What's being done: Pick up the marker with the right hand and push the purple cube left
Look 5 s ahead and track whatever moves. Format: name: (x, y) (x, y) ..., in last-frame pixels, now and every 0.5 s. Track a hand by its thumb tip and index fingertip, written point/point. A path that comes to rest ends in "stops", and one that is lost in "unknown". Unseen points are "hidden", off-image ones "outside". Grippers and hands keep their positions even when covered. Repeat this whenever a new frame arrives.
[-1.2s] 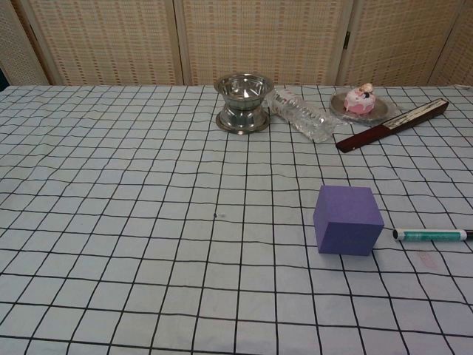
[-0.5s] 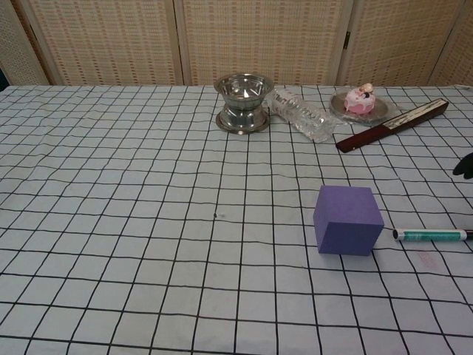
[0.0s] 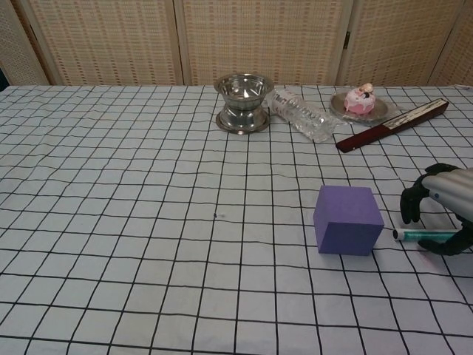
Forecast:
purple cube: (347, 220) (347, 220) (347, 220) (347, 220) (334, 219) (276, 217) (219, 217) (167, 220) (120, 219) (80, 222) (60, 226)
green and white marker: (438, 235) (443, 239) (447, 239) (442, 224) (405, 219) (348, 215) (289, 211) (237, 213) (189, 211) (149, 214) (174, 202)
right robot hand: (418, 242)/(406, 223) (424, 246)/(418, 232) (428, 246)/(424, 232) (422, 230)/(418, 216) (384, 226)/(379, 212) (324, 223)/(319, 209) (267, 219)/(264, 206) (217, 222)/(214, 209) (170, 220)/(167, 207) (130, 223)/(128, 209) (155, 212)/(153, 197)

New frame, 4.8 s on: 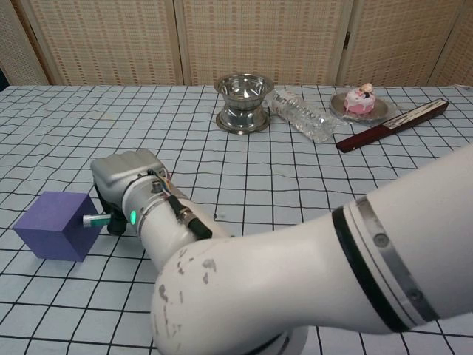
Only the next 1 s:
green and white marker: (127, 218) (243, 177) (392, 220)
right robot hand: (110, 228)/(108, 213) (223, 188)/(220, 173) (372, 229)/(367, 215)

